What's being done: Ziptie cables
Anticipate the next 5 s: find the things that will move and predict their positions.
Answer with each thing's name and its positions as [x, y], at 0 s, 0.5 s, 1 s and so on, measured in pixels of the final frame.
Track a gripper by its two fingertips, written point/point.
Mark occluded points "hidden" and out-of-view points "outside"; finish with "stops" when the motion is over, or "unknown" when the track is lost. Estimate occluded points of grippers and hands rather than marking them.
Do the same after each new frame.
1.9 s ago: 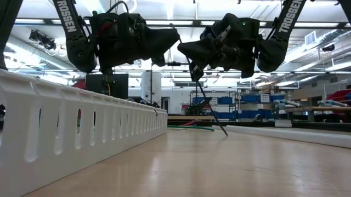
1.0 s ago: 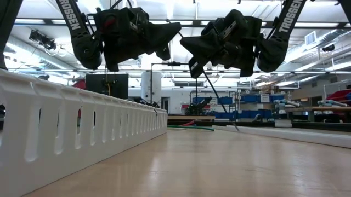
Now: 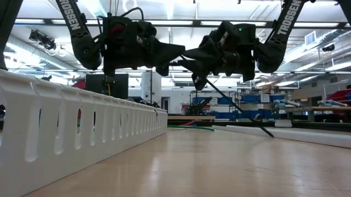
black zip tie: [221, 92] [225, 100] [209, 121] [203, 121] [208, 122] [210, 122] [210, 121] [202, 116] [194, 111] [190, 106] [202, 101]
robot's left gripper: [185, 49]/[185, 49] [184, 70]/[184, 70] [176, 98]/[176, 98] [176, 97]/[176, 97] [179, 95]/[179, 95] [180, 95]/[180, 95] [183, 94]/[183, 94] [188, 88]/[188, 87] [188, 85]/[189, 81] [175, 78]/[173, 71] [142, 59]/[141, 52]
robot's right gripper: [183, 53]/[180, 60] [185, 62]/[182, 69] [185, 68]/[183, 74] [190, 87]/[190, 87] [182, 90]/[183, 90] [177, 97]/[181, 96] [182, 103]/[183, 102] [184, 102]/[184, 102] [182, 100]/[182, 100] [191, 90]/[191, 90] [198, 83]/[198, 83]

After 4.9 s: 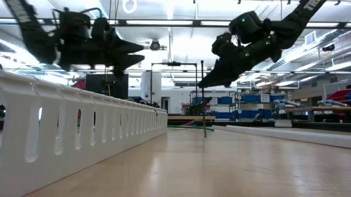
black zip tie: [203, 99] [195, 109] [185, 97] [192, 100] [197, 101] [197, 99] [197, 99] [197, 98] [197, 98] [199, 97] [202, 98]
robot's left gripper: [145, 57]/[144, 49] [144, 60]/[144, 54] [163, 51]/[161, 44] [189, 45]/[185, 38] [185, 43]/[179, 36] [188, 39]/[184, 34] [188, 41]/[185, 36] [190, 37]/[186, 33] [190, 36]/[186, 31] [190, 35]/[188, 34] [189, 37]/[189, 37]
robot's right gripper: [199, 85]/[199, 85] [184, 79]/[184, 79] [176, 57]/[176, 57] [177, 60]/[177, 60] [182, 58]/[182, 58] [182, 52]/[182, 52] [183, 50]/[183, 50] [183, 50]/[183, 51] [183, 51]/[183, 51] [183, 51]/[183, 51] [185, 54]/[185, 54]

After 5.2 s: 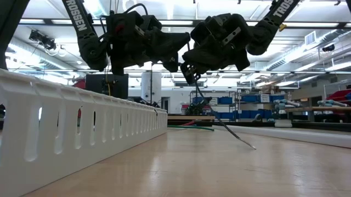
black zip tie: [204, 99] [180, 97] [173, 99] [166, 100] [166, 98] [176, 90] [174, 90] [166, 92] [161, 93] [163, 95] [166, 96]
robot's left gripper: [190, 37]/[190, 37] [190, 46]/[190, 46] [190, 79]/[190, 79] [178, 81]/[178, 81] [147, 54]/[147, 54] [151, 40]/[151, 40] [152, 46]/[152, 46] [150, 46]/[150, 46] [148, 52]/[148, 52] [148, 54]/[148, 54] [148, 50]/[148, 50]
robot's right gripper: [185, 54]/[185, 54] [183, 62]/[181, 67] [192, 81]/[190, 87] [210, 95]/[209, 101] [230, 85]/[230, 89] [205, 63]/[204, 62] [188, 95]/[186, 88] [173, 103]/[170, 96] [161, 97]/[158, 90] [166, 97]/[163, 90] [168, 100]/[166, 94]

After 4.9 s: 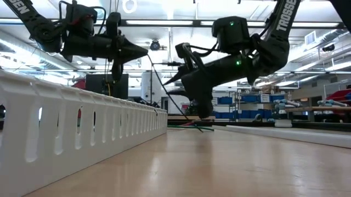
black zip tie: [168, 95] [161, 98] [161, 92] [160, 91] [151, 69] [146, 56] [148, 59] [149, 61] [149, 62] stops
robot's left gripper: [148, 53]/[148, 53] [148, 48]/[148, 48] [148, 48]/[148, 48] [148, 49]/[148, 49] [149, 46]/[149, 46] [151, 39]/[151, 39] [152, 48]/[152, 48] [151, 49]/[151, 49] [151, 50]/[151, 50] [150, 53]/[150, 53] [150, 49]/[150, 49]
robot's right gripper: [167, 92]/[165, 86] [165, 104]/[162, 98] [160, 97]/[157, 90] [161, 104]/[159, 100] [151, 74]/[151, 74] [140, 50]/[140, 50] [138, 46]/[138, 46] [144, 51]/[144, 51] [144, 52]/[144, 52] [150, 59]/[150, 59] [150, 57]/[150, 57]

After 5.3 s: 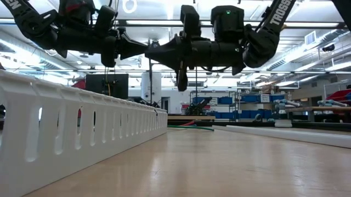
black zip tie: [150, 64] [151, 66] [151, 67] [154, 69] [154, 67] [158, 64] [162, 61] [165, 58] [167, 61] stops
robot's left gripper: [151, 48]/[151, 48] [151, 49]/[151, 49] [151, 49]/[151, 49] [150, 54]/[150, 54] [148, 62]/[148, 62] [147, 63]/[147, 63] [145, 50]/[145, 50] [150, 43]/[150, 43] [156, 46]/[154, 43] [158, 38]/[156, 35] [166, 37]/[163, 34]
robot's right gripper: [146, 54]/[146, 54] [146, 59]/[146, 59] [148, 60]/[148, 60] [151, 57]/[151, 57] [146, 48]/[146, 48] [150, 52]/[150, 52] [170, 52]/[170, 52] [158, 40]/[158, 40] [162, 43]/[162, 43] [166, 41]/[166, 41] [166, 42]/[166, 42]

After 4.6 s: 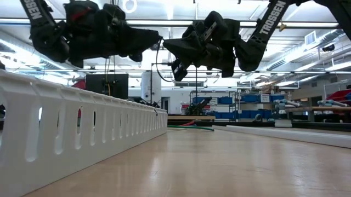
black zip tie: [168, 61] [168, 61] [168, 66] [167, 72] [167, 82] [167, 108] [167, 119] [167, 119] [164, 118] stops
robot's left gripper: [161, 37]/[159, 35] [165, 34]/[162, 31] [163, 35]/[163, 35] [163, 38]/[163, 38] [162, 47]/[162, 47] [163, 55]/[163, 55] [151, 62]/[151, 62] [151, 70]/[151, 70] [149, 70]/[149, 70] [149, 70]/[149, 70] [151, 67]/[151, 67]
robot's right gripper: [166, 42]/[166, 42] [166, 42]/[166, 42] [166, 41]/[166, 41] [167, 50]/[167, 50] [170, 59]/[167, 64] [172, 59]/[170, 62] [224, 106]/[224, 106] [193, 118]/[192, 117] [180, 119]/[180, 114] [178, 118]/[177, 113] [177, 118]/[176, 114]

